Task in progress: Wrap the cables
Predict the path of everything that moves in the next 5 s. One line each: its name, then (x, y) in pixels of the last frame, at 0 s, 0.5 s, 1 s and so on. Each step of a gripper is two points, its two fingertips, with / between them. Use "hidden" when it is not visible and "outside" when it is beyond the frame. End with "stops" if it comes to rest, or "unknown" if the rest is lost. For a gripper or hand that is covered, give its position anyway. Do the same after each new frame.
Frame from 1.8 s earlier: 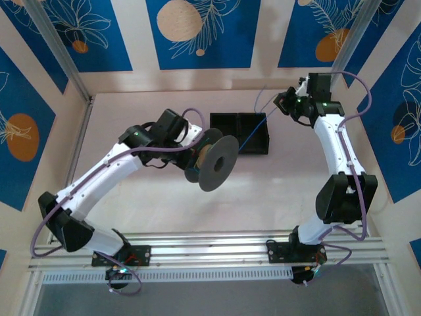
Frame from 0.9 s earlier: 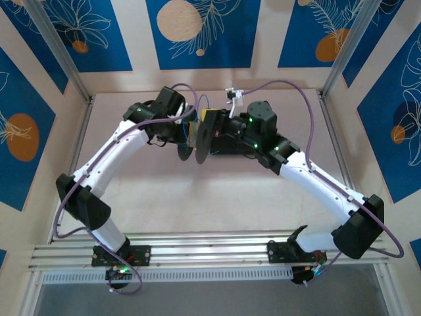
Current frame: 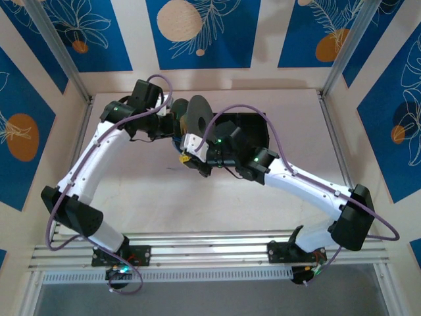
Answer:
dark grey spool: (191, 124) (185, 118) (176, 104) (177, 99) (176, 99) (170, 97) (167, 97) (171, 109) (182, 127) (192, 142) (189, 142)
thin blue cable: (183, 140) (181, 136) (178, 127) (179, 122) (179, 122) (181, 126) (193, 124) (202, 125) (203, 129) (202, 132) (192, 132)
robot's left gripper: (177, 130)/(178, 130) (170, 126)/(172, 126) (164, 116)/(165, 116) (165, 113)/(166, 112) (165, 114)/(166, 114) (162, 114)/(163, 113) (152, 111)/(152, 110) (157, 121)/(158, 120) (164, 140)/(164, 140) (175, 151)/(176, 151) (173, 147)/(174, 147)
robot's right gripper: (181, 160)/(181, 159) (183, 176)/(187, 162) (204, 173)/(210, 163) (208, 155)/(209, 158) (186, 137)/(187, 139) (184, 145)/(184, 145) (235, 150)/(235, 150) (254, 129)/(254, 130) (251, 118)/(251, 118) (242, 96)/(242, 96) (218, 91)/(219, 91)

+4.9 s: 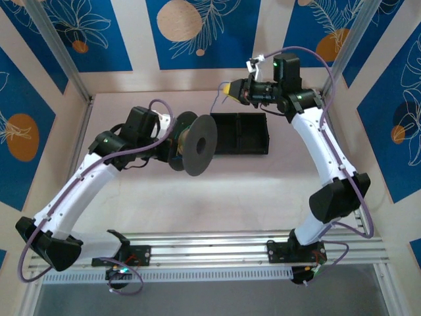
dark grey spool: (191, 143) (179, 137) (169, 132) (169, 129) (173, 128) (176, 128) (177, 129) (179, 129) (178, 128) (172, 128) (156, 137)
thin blue cable: (195, 132) (180, 135) (168, 139) (168, 142) (172, 139) (176, 137) (176, 137) (179, 136) (176, 134) (169, 132) (155, 140)
robot's left gripper: (175, 149)/(176, 149) (164, 137)/(165, 137) (155, 136)/(156, 136) (156, 137)/(157, 137) (159, 136)/(160, 136) (162, 137)/(163, 137) (163, 140)/(163, 139) (165, 140)/(165, 139) (164, 137)/(165, 137) (160, 139)/(161, 138) (140, 145)/(141, 144)
robot's right gripper: (225, 91)/(225, 91) (182, 113)/(182, 113) (167, 161)/(168, 161) (172, 166)/(172, 166) (182, 159)/(182, 159) (189, 156)/(189, 156) (191, 157)/(191, 157) (192, 154)/(192, 154) (192, 151)/(194, 149) (213, 156)/(222, 149) (232, 168)/(249, 162)

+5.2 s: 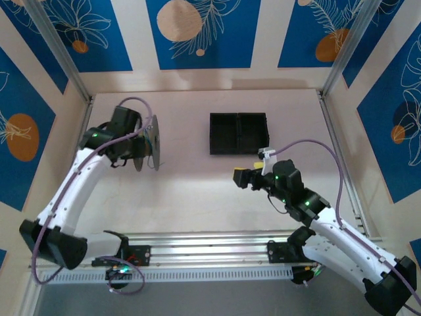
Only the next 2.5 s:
dark grey spool: (147, 143) (156, 144) (160, 147) (163, 151) (166, 147) (168, 144)
thin blue cable: (147, 146) (156, 146) (161, 149) (164, 152) (167, 149) (169, 145)
robot's left gripper: (135, 149)/(137, 149) (148, 145)/(149, 146) (155, 143)/(170, 156) (151, 141)/(176, 151) (116, 158)/(141, 161) (120, 152)/(143, 152)
robot's right gripper: (235, 169)/(254, 165) (243, 173)/(262, 171) (248, 171)/(268, 171) (268, 161)/(289, 164) (267, 157)/(288, 159) (264, 150)/(286, 149)

